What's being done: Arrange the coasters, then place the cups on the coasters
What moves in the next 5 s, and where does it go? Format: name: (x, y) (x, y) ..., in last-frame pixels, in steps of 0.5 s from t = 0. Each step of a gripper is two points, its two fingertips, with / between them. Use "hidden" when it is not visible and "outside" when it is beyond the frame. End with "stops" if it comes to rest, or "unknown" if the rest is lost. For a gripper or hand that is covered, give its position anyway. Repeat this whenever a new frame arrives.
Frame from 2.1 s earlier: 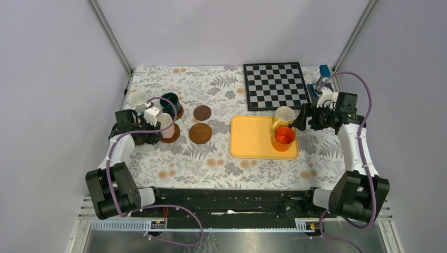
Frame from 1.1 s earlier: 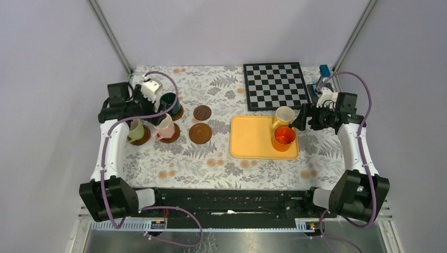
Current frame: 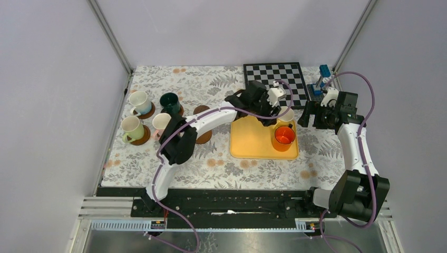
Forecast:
yellow cup: (284, 118) (284, 118) (285, 117) (285, 117) (285, 117) (285, 117) (284, 117) (284, 117) (283, 117) (275, 118) (247, 113)
robot's left gripper: (270, 114)/(276, 122) (272, 116)/(277, 123) (276, 118)/(282, 125) (276, 119)/(280, 123) (276, 119)/(279, 123) (275, 118)/(279, 122) (271, 118)/(274, 122) (271, 118)/(274, 123) (273, 121)/(275, 123) (265, 125)/(267, 127) (249, 118)/(250, 120)

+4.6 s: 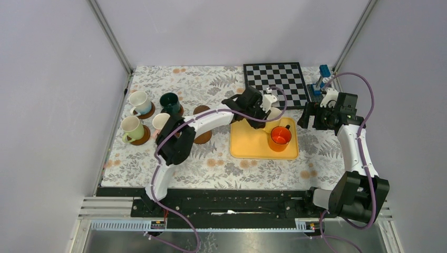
yellow cup: (273, 119) (238, 111) (213, 118) (203, 123) (199, 123) (200, 124) stops
robot's left gripper: (263, 124)/(265, 126) (236, 117)/(237, 119) (203, 123)/(205, 124) (195, 131)/(197, 132) (192, 130)/(194, 131) (192, 133)/(194, 135) (192, 133)/(194, 135) (186, 131)/(197, 140) (185, 100)/(199, 114) (203, 105)/(215, 120) (203, 106)/(216, 119)
robot's right gripper: (298, 123)/(316, 123) (298, 123)/(315, 123) (296, 123)/(313, 123) (296, 123)/(313, 123) (296, 123)/(312, 123) (296, 123)/(312, 123) (296, 123)/(312, 123) (296, 123)/(312, 123) (295, 127)/(312, 125) (301, 135)/(309, 134) (285, 128)/(291, 127)

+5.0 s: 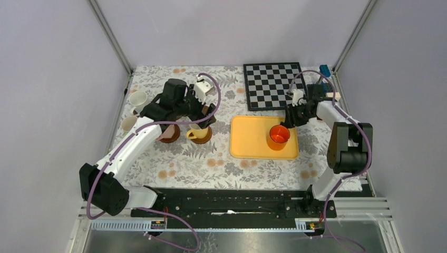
orange cup: (278, 137) (271, 135) (268, 136) (268, 136) (269, 136) (269, 136) (269, 137) (263, 128) (238, 102) (209, 85) (199, 94)
robot's left gripper: (203, 107)/(216, 120) (203, 107)/(216, 120) (219, 117)/(227, 132) (246, 118)/(250, 133) (255, 129)/(256, 141) (256, 133)/(256, 141) (258, 135)/(258, 138) (251, 130)/(252, 132) (235, 105)/(236, 107) (195, 89)/(197, 90) (189, 103)/(190, 105)
robot's right gripper: (284, 127)/(289, 126) (260, 123)/(264, 120) (255, 120)/(260, 118) (297, 104)/(309, 107) (306, 105)/(318, 109) (306, 105)/(317, 109) (306, 105)/(317, 109) (305, 105)/(317, 109) (305, 105)/(316, 110) (304, 106)/(316, 111) (303, 109)/(314, 114)

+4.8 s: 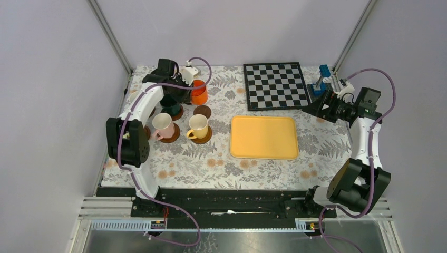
orange cup: (198, 92) (199, 99) (201, 105) stops
robot's left gripper: (188, 99)/(190, 100) (188, 109)/(190, 111) (192, 111)/(193, 113) (193, 112)/(194, 113) (192, 112)/(194, 113) (192, 111)/(193, 113) (191, 110)/(195, 114) (189, 109)/(195, 116) (185, 107)/(191, 115) (180, 88)/(187, 97) (230, 119)/(233, 130)
robot's right gripper: (303, 109)/(315, 113) (303, 109)/(314, 114) (303, 110)/(314, 114) (303, 110)/(314, 114) (303, 110)/(314, 114) (303, 110)/(314, 114) (303, 110)/(314, 114) (303, 110)/(314, 114) (303, 110)/(314, 114) (303, 115)/(315, 117) (304, 123)/(316, 125)

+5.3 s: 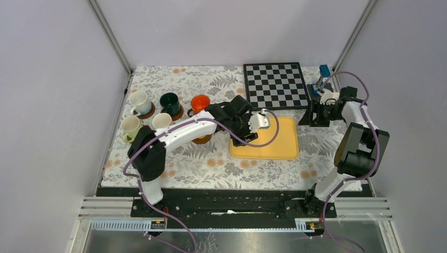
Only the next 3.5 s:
yellow tray: (264, 137) (264, 137) (263, 137) (260, 133) (257, 129) stops
robot's left gripper: (243, 133)/(245, 144) (243, 140)/(246, 151) (243, 151)/(246, 162) (238, 143)/(241, 151) (237, 142)/(240, 150) (235, 133)/(242, 149) (227, 93)/(240, 108) (151, 88)/(171, 92)
robot's right gripper: (299, 124)/(309, 125) (291, 127)/(299, 127) (289, 130)/(293, 130) (286, 124)/(290, 124) (283, 119)/(287, 119) (279, 115)/(292, 115) (286, 90)/(301, 87) (295, 105)/(311, 104)

